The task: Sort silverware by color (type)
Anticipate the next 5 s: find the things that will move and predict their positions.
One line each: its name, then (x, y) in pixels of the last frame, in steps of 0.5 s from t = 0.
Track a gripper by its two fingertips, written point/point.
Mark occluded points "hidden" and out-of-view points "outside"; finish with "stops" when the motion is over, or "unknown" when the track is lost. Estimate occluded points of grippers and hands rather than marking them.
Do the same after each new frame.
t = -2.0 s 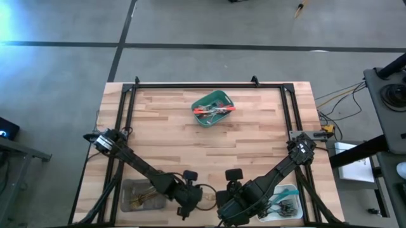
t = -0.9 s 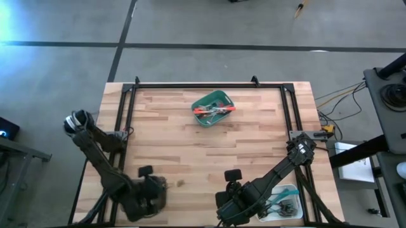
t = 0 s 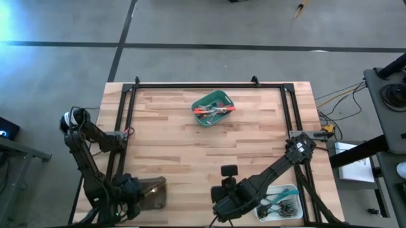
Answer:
robot's left gripper: (144, 197)/(144, 198) (144, 200)/(145, 204) (153, 213)/(153, 218) (146, 211)/(145, 217) (140, 196)/(140, 201) (139, 181)/(139, 186) (138, 171)/(138, 176) (137, 161)/(137, 165) (132, 142)/(133, 147) (131, 125)/(131, 130) (130, 116)/(130, 120)
robot's right gripper: (224, 190)/(224, 187) (222, 187)/(222, 185) (219, 172)/(218, 170) (218, 168)/(218, 166) (225, 154)/(225, 152) (228, 147)/(229, 146) (223, 145)/(223, 144) (234, 134)/(234, 133) (240, 131)/(240, 130) (239, 129)/(239, 127) (244, 113)/(244, 112)

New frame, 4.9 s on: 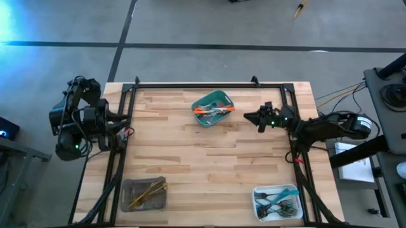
robot's left gripper: (130, 118)/(130, 122) (129, 113)/(130, 117) (130, 113)/(130, 117) (130, 113)/(130, 117) (130, 114)/(130, 117) (129, 113)/(129, 117) (131, 113)/(131, 116) (139, 125)/(140, 128) (149, 153)/(148, 156) (157, 143)/(158, 147) (158, 125)/(160, 128)
robot's right gripper: (242, 117)/(243, 116) (254, 101)/(255, 100) (265, 88)/(267, 88) (266, 100)/(268, 99) (266, 91)/(268, 91) (269, 101)/(270, 100) (274, 95)/(276, 95) stops

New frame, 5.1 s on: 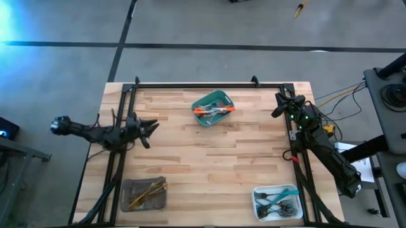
robot's left gripper: (158, 122)/(159, 124) (151, 109)/(153, 111) (152, 108)/(154, 111) (151, 107)/(154, 109) (145, 98)/(147, 100) (138, 94)/(140, 96) (147, 104)/(149, 106) stops

